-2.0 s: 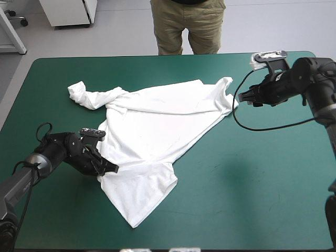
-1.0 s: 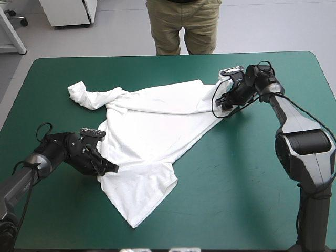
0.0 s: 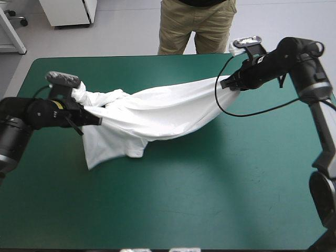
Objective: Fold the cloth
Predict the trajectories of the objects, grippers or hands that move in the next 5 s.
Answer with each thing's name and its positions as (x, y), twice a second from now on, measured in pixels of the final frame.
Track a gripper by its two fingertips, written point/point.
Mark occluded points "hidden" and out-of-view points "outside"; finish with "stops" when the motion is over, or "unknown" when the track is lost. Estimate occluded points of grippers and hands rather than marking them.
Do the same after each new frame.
white T-shirt: (148, 114) (154, 100) (159, 116) (157, 138) (157, 145) (158, 143) (159, 143) (159, 143) (159, 143) (159, 143) (152, 142)
left gripper: (85, 109)/(85, 112) outside outside (107, 68)/(107, 70) (109, 68)/(107, 74) (112, 69)/(109, 80) (94, 81)/(91, 98) (78, 112)/(75, 131) (78, 148)/(77, 165) (78, 156)/(78, 166) (69, 155)/(69, 158)
right gripper: (231, 85)/(232, 88) (299, 44)/(300, 48) (302, 51)/(302, 55) (248, 86)/(248, 89) (231, 84)/(232, 91) (233, 63)/(235, 77) (248, 50)/(250, 65) (262, 47)/(265, 62) (262, 56)/(268, 73) (260, 61)/(270, 79) (257, 63)/(269, 80)

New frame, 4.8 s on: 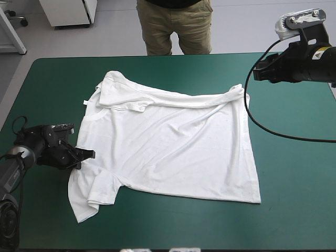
white T-shirt: (160, 143) (134, 139) (98, 134) stops
left gripper: (80, 164)/(79, 167) (47, 136)/(46, 139) (16, 107)/(16, 109) (40, 106)/(38, 116) (64, 105)/(61, 122) (75, 180)/(85, 185) (95, 201)/(104, 210) (109, 209)/(117, 219) (112, 209)/(125, 214) (113, 205)/(124, 208) (116, 205)/(119, 206)
right gripper: (258, 62)/(270, 80) (255, 63)/(268, 80) (254, 63)/(267, 79) (252, 64)/(265, 81) (249, 65)/(263, 82) (245, 66)/(261, 83) (245, 66)/(261, 83) (245, 66)/(261, 83) (245, 66)/(261, 83) (241, 66)/(254, 84) (226, 72)/(232, 90)

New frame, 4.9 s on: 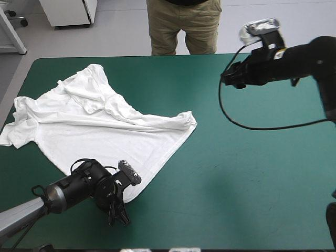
white T-shirt: (97, 133) (97, 136) (96, 138) (99, 136) (113, 121) (127, 114) (141, 111) (155, 109) (160, 82) (161, 45) (164, 61)
left gripper: (117, 204)/(119, 205) (114, 208)/(117, 209) (112, 212)/(115, 214) (109, 206)/(111, 208) (99, 168)/(101, 170) (81, 121)/(82, 124) (57, 69)/(58, 72) (34, 18)/(35, 20) outside outside (93, 31)/(93, 34)
right gripper: (230, 67)/(236, 86) (213, 90)/(217, 103) (196, 113)/(198, 120) (185, 123)/(187, 125) (199, 91)/(200, 94) (224, 62)/(226, 65) (257, 36)/(259, 37) (290, 9)/(293, 10) outside outside (232, 18)/(233, 22)

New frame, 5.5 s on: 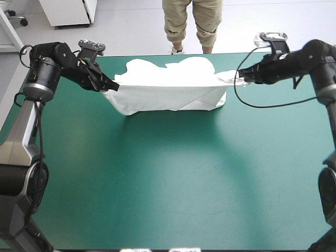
white T-shirt: (171, 88) (177, 105) (173, 135) (170, 139) stops
left gripper: (103, 87)/(102, 90) (99, 134)/(98, 137) (99, 188)/(98, 191) (100, 190)/(99, 204) (86, 185)/(91, 195) (73, 180)/(85, 185) (92, 188)/(94, 203) (98, 190)/(97, 203) (100, 192)/(99, 199) (101, 194)/(100, 196) (101, 194)/(100, 196)
right gripper: (244, 77)/(245, 80) (259, 134)/(259, 137) (252, 188)/(252, 191) (255, 190)/(257, 207) (259, 180)/(265, 196) (264, 169)/(272, 181) (266, 165)/(273, 179) (265, 162)/(271, 175) (257, 179)/(260, 193) (244, 200)/(245, 215) (223, 205)/(227, 220)

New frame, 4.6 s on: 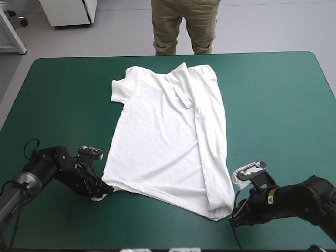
white T-shirt: (170, 139) (170, 139) (170, 138) (163, 115) (156, 92) (148, 73) (155, 100) (164, 72) (165, 83) (167, 93) (168, 107)
left gripper: (101, 194)/(100, 196) (101, 194)/(100, 196) (100, 192)/(99, 194) (64, 130)/(64, 134) (29, 69)/(28, 73) (0, 6)/(0, 11) outside outside outside outside (90, 145)/(89, 149)
right gripper: (240, 204)/(242, 219) (220, 205)/(225, 220) (216, 204)/(221, 216) (236, 139)/(240, 148) (255, 75)/(259, 81) (283, 7)/(286, 12) outside outside outside outside (242, 155)/(243, 158)

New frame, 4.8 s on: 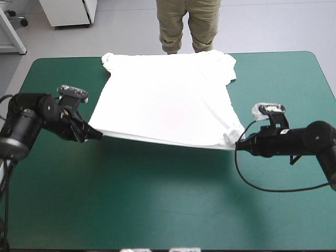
white T-shirt: (167, 99) (168, 117) (169, 135) (167, 144) stops
left gripper: (90, 129)/(89, 132) (90, 165)/(89, 168) (90, 201)/(89, 204) (87, 219)/(86, 223) (85, 178)/(89, 189) (92, 131)/(96, 142) (104, 115)/(105, 129) (106, 120)/(107, 128) (104, 125)/(103, 128) stops
right gripper: (240, 142)/(241, 145) (245, 171)/(245, 174) (249, 200)/(249, 203) (259, 204)/(260, 219) (259, 175)/(262, 189) (259, 148)/(265, 156) (257, 137)/(267, 143) (255, 135)/(266, 140) (249, 126)/(257, 134) (238, 110)/(241, 123) (229, 111)/(232, 124)

